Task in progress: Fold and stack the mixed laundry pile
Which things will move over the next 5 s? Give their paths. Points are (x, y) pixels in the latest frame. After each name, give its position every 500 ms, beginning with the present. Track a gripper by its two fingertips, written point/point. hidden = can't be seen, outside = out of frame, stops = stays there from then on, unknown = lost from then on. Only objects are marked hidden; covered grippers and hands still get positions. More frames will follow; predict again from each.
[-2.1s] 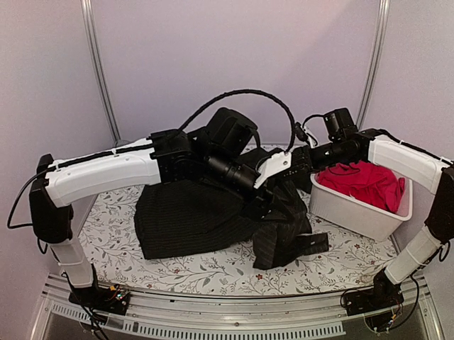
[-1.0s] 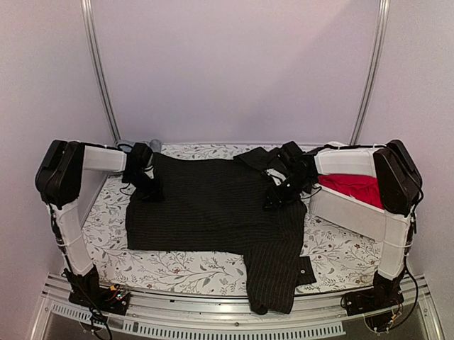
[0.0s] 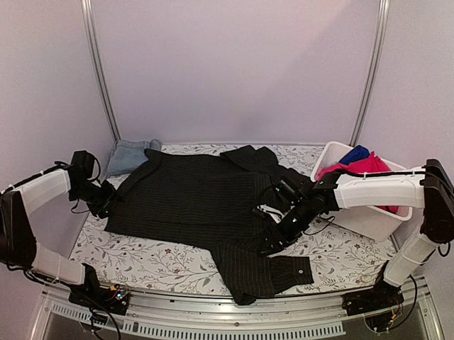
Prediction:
black pinstriped shirt: (214, 207) (214, 207) (214, 207) (214, 207) (214, 207) (214, 207) (214, 206) (216, 203) (219, 199) (220, 198) (219, 202)
robot's left gripper: (115, 213)/(124, 201) (110, 219)/(118, 207) (106, 221)/(114, 209) (107, 225)/(114, 212) (107, 225)/(114, 213) (103, 229)/(109, 218) (108, 233)/(109, 232) (105, 223)/(105, 223) (113, 199)/(113, 199) (121, 194)/(121, 194) (120, 203)/(125, 198)
robot's right gripper: (259, 254)/(268, 249) (257, 259)/(266, 256) (255, 247)/(255, 247) (258, 254)/(263, 252) (262, 257)/(262, 257) (259, 250)/(259, 250) (263, 247)/(263, 247) (271, 248)/(271, 248) (267, 203)/(267, 203) (261, 201)/(261, 201) (262, 220)/(262, 219)

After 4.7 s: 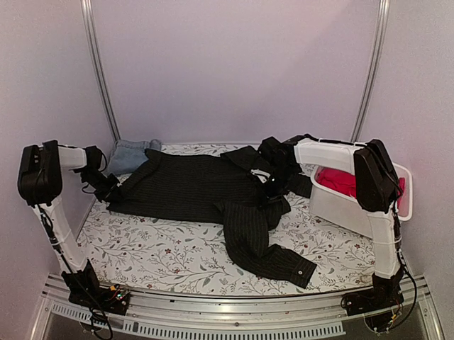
black pinstriped shirt: (220, 198) (219, 205) (219, 209) (219, 209) (219, 209) (218, 209) (217, 208) (213, 203) (212, 200) (214, 199) (215, 197)
robot's left gripper: (120, 201)/(123, 198) (121, 208)/(126, 202) (117, 197)/(136, 182) (218, 182)/(237, 196) (295, 242)/(299, 265) (299, 270)/(298, 292) (281, 277)/(281, 278) (234, 184)/(234, 185) (235, 155)/(235, 156) (239, 156)/(238, 157) (213, 124)/(220, 140)
robot's right gripper: (260, 208)/(260, 208) (267, 229)/(267, 229) (264, 225)/(265, 225) (260, 207)/(271, 205) (289, 156)/(302, 159) (300, 154)/(313, 158) (300, 156)/(312, 159) (289, 144)/(295, 147) (269, 150)/(268, 141) (257, 159)/(254, 142) (247, 129)/(247, 129)

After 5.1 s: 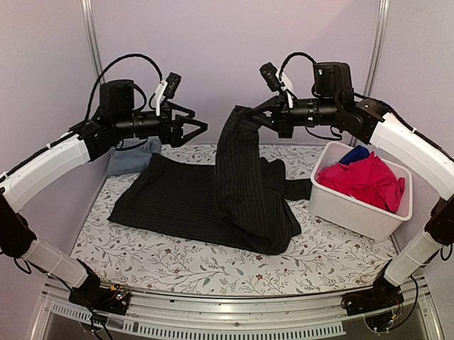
robot's left gripper: (195, 115)/(207, 127) (159, 111)/(182, 113) (146, 139)/(171, 136) (147, 150)/(171, 145) (135, 159)/(156, 149) (126, 171)/(144, 157) (128, 187)/(145, 173) (154, 212)/(166, 202) (170, 234)/(178, 228) (175, 233)/(180, 228) (169, 224)/(178, 218)
robot's right gripper: (248, 116)/(248, 115) (248, 106)/(248, 106) (237, 108)/(237, 108) (227, 95)/(227, 95) (220, 137)/(220, 137) (178, 165)/(178, 165) (178, 178)/(179, 181) (209, 154)/(215, 153) (198, 196)/(205, 191) (205, 204)/(211, 199) (209, 200)/(209, 200)

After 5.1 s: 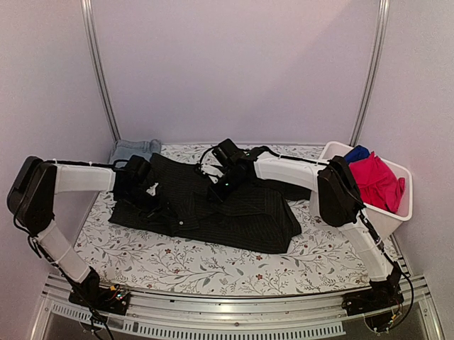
robot's left gripper: (169, 223)/(178, 217) (170, 227)/(176, 223) (174, 200)/(174, 200) (152, 183)/(152, 183) (139, 194)/(147, 190) (153, 201)/(159, 196) (155, 209)/(163, 204) (161, 203)/(161, 203) (152, 192)/(152, 192) (130, 194)/(130, 194) (125, 211)/(129, 211)
robot's right gripper: (208, 200)/(209, 200) (208, 200)/(209, 200) (218, 192)/(218, 192) (217, 183)/(217, 183) (221, 213)/(221, 213) (223, 216)/(223, 216) (223, 217)/(223, 217) (222, 220)/(224, 218) (217, 209)/(228, 201) (233, 211)/(245, 203) (241, 225)/(250, 219)

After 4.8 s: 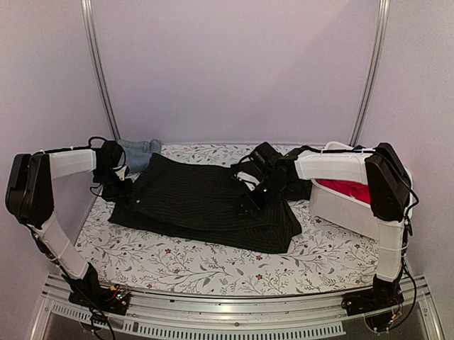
black pinstriped shirt: (212, 204) (212, 204) (212, 204) (210, 220) (210, 235) (210, 236) (207, 235) (191, 228) (189, 228) stops
robot's left gripper: (128, 202)/(128, 202) (123, 201)/(135, 199) (141, 208)/(150, 203) (133, 231)/(140, 225) (121, 223)/(132, 214) (134, 190)/(152, 182) (141, 202)/(153, 197) (108, 208)/(117, 202) (103, 205)/(118, 196) (99, 179)/(115, 169) (103, 169)/(121, 160)
robot's right gripper: (238, 216)/(248, 209) (243, 227)/(253, 221) (237, 218)/(248, 212) (243, 236)/(252, 231) (247, 249)/(257, 244) (262, 180)/(274, 178) (258, 180)/(272, 179) (260, 166)/(275, 165) (270, 192)/(283, 187) (272, 199)/(279, 196) (259, 181)/(260, 181)

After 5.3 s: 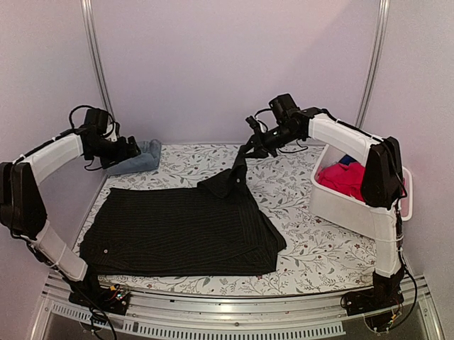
black pinstriped shirt: (184, 228) (186, 222) (185, 224) (184, 225) (183, 227) (183, 227) (190, 226) (204, 227) stops
robot's left gripper: (119, 162)/(140, 153) (122, 170)/(143, 161) (138, 176)/(158, 170) (163, 191)/(182, 190) (166, 191)/(185, 190) (166, 195)/(185, 195) (168, 206)/(188, 209) (185, 222)/(203, 228) (154, 181)/(175, 178) (125, 162)/(143, 152) (123, 173)/(140, 163)
robot's right gripper: (241, 156)/(241, 156) (219, 98)/(222, 101) (243, 160)/(253, 164) (264, 194)/(270, 194) (259, 211)/(267, 209) (260, 212)/(264, 210) (283, 217)/(283, 217) (298, 216)/(298, 216) (284, 203)/(298, 197) (266, 167)/(278, 165) (258, 180)/(267, 178)

